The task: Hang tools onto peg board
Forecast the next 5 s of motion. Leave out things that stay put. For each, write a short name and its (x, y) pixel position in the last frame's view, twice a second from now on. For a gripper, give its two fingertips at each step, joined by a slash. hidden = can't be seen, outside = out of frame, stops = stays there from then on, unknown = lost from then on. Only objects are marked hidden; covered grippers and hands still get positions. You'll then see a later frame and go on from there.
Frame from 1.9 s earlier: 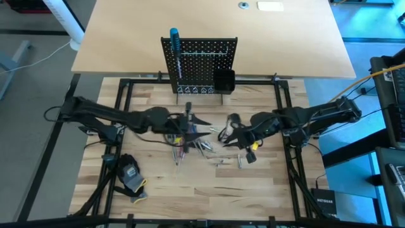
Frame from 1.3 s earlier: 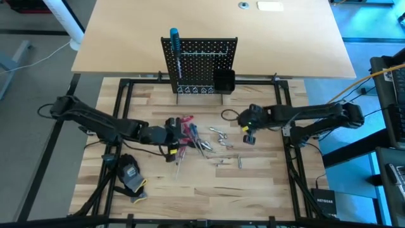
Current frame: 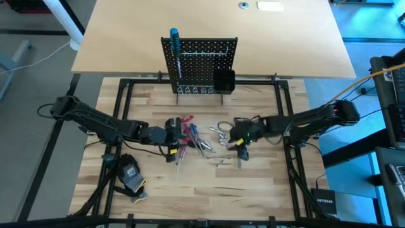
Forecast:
long chrome socket: (227, 144) (227, 144) hidden hidden (225, 134) (225, 111) (228, 81) (228, 68) (220, 75) (221, 82) (223, 82)
robot's right gripper: (228, 149)/(228, 143) (229, 149)/(230, 143) (227, 149)/(227, 143) (227, 146)/(227, 145) (225, 141)/(225, 139) (228, 112)/(229, 110) (231, 85)/(232, 83) (229, 74)/(230, 72) (222, 79)/(223, 77) (221, 80)/(224, 76) (219, 102)/(221, 96)

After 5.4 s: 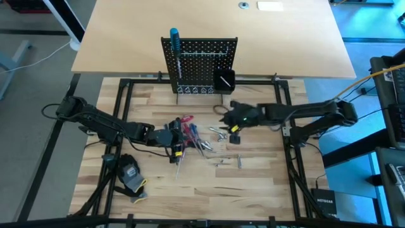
long chrome socket: (215, 130) hidden hidden hidden hidden (210, 122) (216, 113) (222, 96) (222, 86) (221, 78) (222, 81)
short chrome socket: (220, 140) hidden hidden hidden hidden (222, 144) (225, 146) (227, 149) (229, 152) (232, 156) (234, 157)
short chrome socket: (221, 136) hidden hidden hidden hidden (220, 139) (220, 141) (218, 146) (217, 149) stops
robot's right gripper: (219, 128)/(220, 122) (217, 133)/(217, 127) (215, 131)/(216, 126) (214, 134)/(216, 130) (213, 132)/(214, 130) (211, 123)/(212, 121) (218, 116)/(218, 114) (225, 98)/(226, 96) (223, 83)/(224, 81) (222, 81)/(224, 80) (222, 85)/(225, 79)

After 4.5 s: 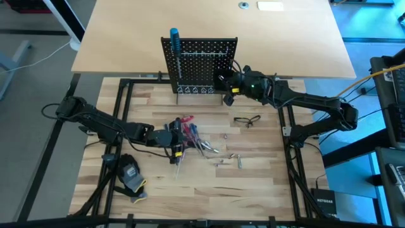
robot's right gripper: (222, 81)/(224, 80) (222, 85)/(225, 79) (231, 129)/(232, 122) (240, 157)/(238, 151) (237, 162)/(236, 156) (236, 163)/(234, 157) (234, 161)/(234, 158) (229, 155)/(229, 152) (224, 130)/(224, 127) (220, 86)/(221, 83) (223, 78)/(224, 75)

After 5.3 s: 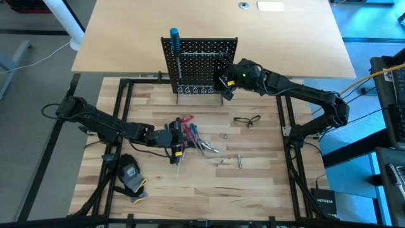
robot's right gripper: (223, 78)/(224, 75) (223, 82)/(227, 76) (229, 108)/(232, 101) (239, 144)/(242, 138) (239, 155)/(243, 150) (238, 160)/(242, 155) (237, 160)/(241, 155) (238, 157)/(238, 156) (236, 155)/(237, 154) (234, 150)/(235, 149) (234, 148)/(235, 146)

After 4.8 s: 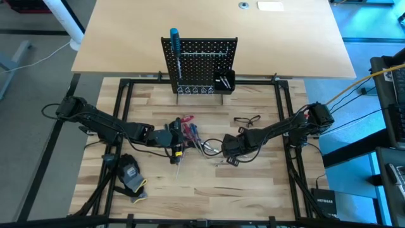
robot's right gripper: (233, 148)/(233, 146) (238, 155)/(239, 150) (239, 157)/(241, 152) (240, 154)/(240, 152) (237, 147)/(237, 145) (230, 117)/(231, 114) (224, 83)/(225, 81) (223, 82)/(224, 80) (230, 89)/(234, 82) (230, 106)/(233, 98) (222, 141)/(222, 133)

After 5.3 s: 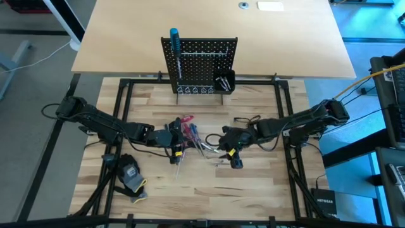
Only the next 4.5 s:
small chrome socket: (221, 161) (221, 161) (221, 161) (221, 161) (221, 161) (221, 161) (222, 156) (224, 142) (226, 101) (225, 79)
robot's right gripper: (219, 158)/(218, 150) (220, 159)/(219, 151) (224, 162)/(222, 155) (225, 165)/(223, 158) (222, 165)/(220, 158) (221, 163)/(220, 160) (221, 161)/(220, 158) (223, 142)/(223, 138) (226, 98)/(228, 95) (227, 81)/(229, 78)

